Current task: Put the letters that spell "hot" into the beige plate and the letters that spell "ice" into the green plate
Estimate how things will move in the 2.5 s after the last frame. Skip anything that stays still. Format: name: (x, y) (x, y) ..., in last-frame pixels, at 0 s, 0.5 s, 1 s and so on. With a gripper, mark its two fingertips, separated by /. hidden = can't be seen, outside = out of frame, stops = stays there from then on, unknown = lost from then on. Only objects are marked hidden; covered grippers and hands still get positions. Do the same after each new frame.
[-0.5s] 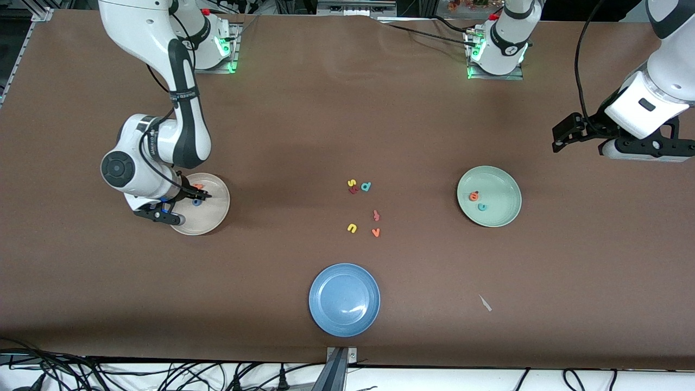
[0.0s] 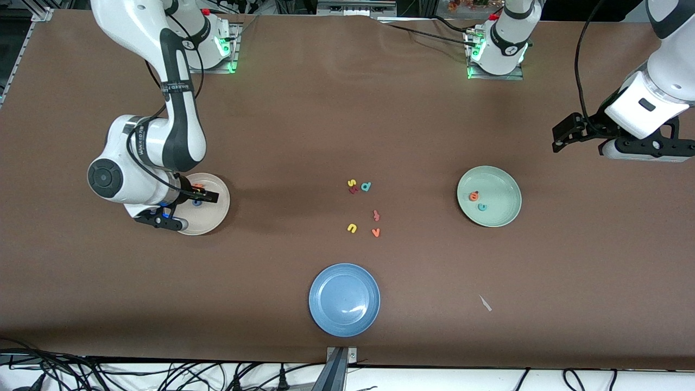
robot's right gripper: (185, 190)/(214, 197) (180, 186)/(208, 194) (151, 181)/(181, 186) (109, 153)/(144, 157) (75, 105)/(115, 108) (70, 105)/(111, 109)

